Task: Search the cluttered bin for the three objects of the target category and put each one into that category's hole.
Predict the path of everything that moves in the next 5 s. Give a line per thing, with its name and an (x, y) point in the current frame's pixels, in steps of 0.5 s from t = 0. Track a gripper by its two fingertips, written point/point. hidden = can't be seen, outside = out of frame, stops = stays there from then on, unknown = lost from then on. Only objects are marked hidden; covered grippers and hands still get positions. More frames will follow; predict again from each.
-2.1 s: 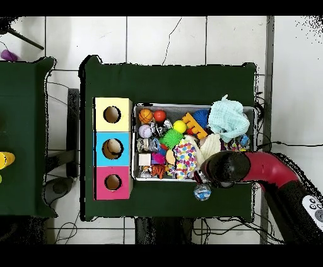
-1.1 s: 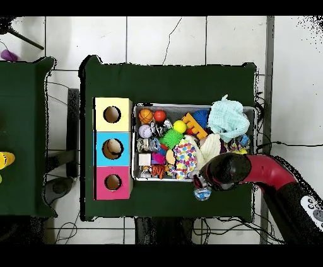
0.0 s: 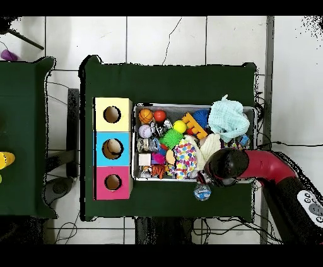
gripper: (202, 179)/(210, 174) (205, 174)/(213, 171) (208, 175)/(217, 171) (216, 170)/(225, 166) (218, 168)/(227, 165) (218, 177)/(226, 174) (220, 173)/(230, 171) (217, 169)/(227, 166) (210, 178)/(220, 175) (198, 189)/(209, 187) (189, 194)/(199, 192)

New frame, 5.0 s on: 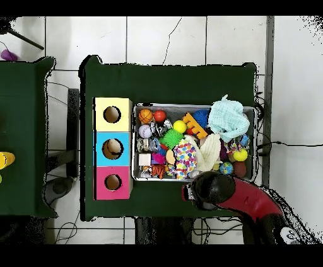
gripper: (189, 193)/(199, 192) (184, 200)/(193, 199) (182, 203)/(191, 202) (186, 198)/(195, 197) (192, 192)/(201, 191) (197, 188)/(206, 188) (201, 185)/(210, 184) (199, 186)/(208, 186) (198, 192)/(207, 192) (198, 198)/(206, 197) (199, 197)/(207, 196)

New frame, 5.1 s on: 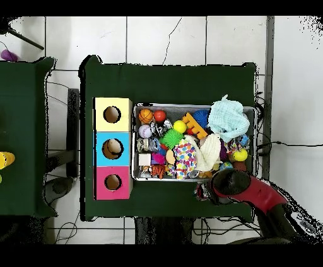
gripper: (201, 194)/(209, 194) (203, 191)/(212, 190) (203, 191)/(212, 190) (201, 192)/(209, 192) (198, 194)/(206, 193) (199, 194)/(205, 194) (202, 195)/(202, 195) (202, 195)/(202, 195) (202, 193)/(202, 193) (206, 185)/(206, 185) (210, 180)/(210, 180)

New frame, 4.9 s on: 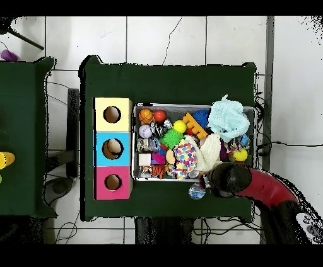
gripper: (209, 181)/(209, 181) (213, 178)/(213, 178) (214, 176)/(214, 176) (212, 178)/(212, 178) (213, 176)/(213, 176) (211, 174)/(211, 174) (209, 173)/(209, 173) (205, 176)/(205, 176) (196, 178)/(196, 178) (196, 177)/(196, 177) (194, 177)/(203, 175)

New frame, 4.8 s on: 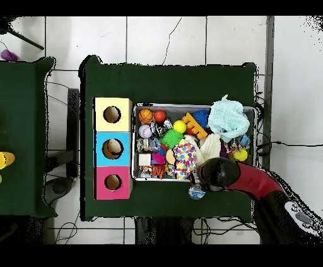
gripper: (194, 177)/(202, 175) (194, 176)/(202, 174) (194, 178)/(203, 175) (197, 181)/(207, 179) (198, 184)/(207, 182) (197, 188)/(206, 187) (193, 197)/(201, 196) (187, 203)/(195, 201) (180, 204)/(188, 203) (180, 203)/(188, 201) (182, 195)/(190, 193)

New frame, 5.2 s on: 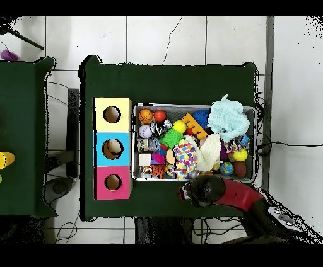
gripper: (184, 192)/(192, 190) (191, 186)/(200, 184) (193, 186)/(202, 183) (193, 187)/(201, 184) (192, 186)/(200, 183) (192, 185)/(200, 183) (199, 184)/(199, 184) stops

